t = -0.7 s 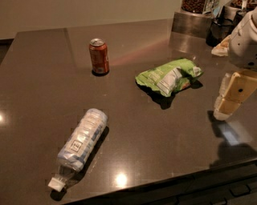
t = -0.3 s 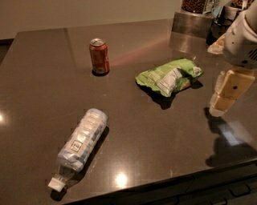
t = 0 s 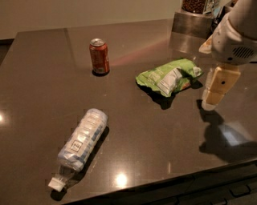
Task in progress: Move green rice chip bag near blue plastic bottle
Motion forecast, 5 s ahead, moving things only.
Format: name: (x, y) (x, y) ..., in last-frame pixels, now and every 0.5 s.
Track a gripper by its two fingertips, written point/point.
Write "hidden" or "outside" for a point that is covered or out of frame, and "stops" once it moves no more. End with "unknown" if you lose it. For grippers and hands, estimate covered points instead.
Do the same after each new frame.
green rice chip bag: (169, 77) (169, 77) (169, 77) (169, 77) (169, 77) (169, 78) (168, 81) (166, 83) (159, 85) (151, 92) (146, 101)
robot gripper: (207, 107)/(201, 50) (198, 103)/(191, 52) (190, 99)/(182, 52) (183, 95)/(173, 52) (179, 93)/(166, 54) (173, 88)/(165, 66) (169, 86)/(164, 72) (166, 84)/(161, 73) (160, 86)/(156, 75) (153, 93)/(149, 81) (147, 101)/(143, 90)

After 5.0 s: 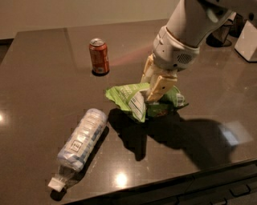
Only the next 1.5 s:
green rice chip bag: (146, 101) (143, 106) (138, 111) (133, 113)
blue plastic bottle: (80, 147) (80, 147) (76, 150) (73, 153)
robot gripper: (147, 101)/(143, 90) (144, 106)/(140, 94) (141, 108)/(136, 91) (140, 107)/(133, 86)

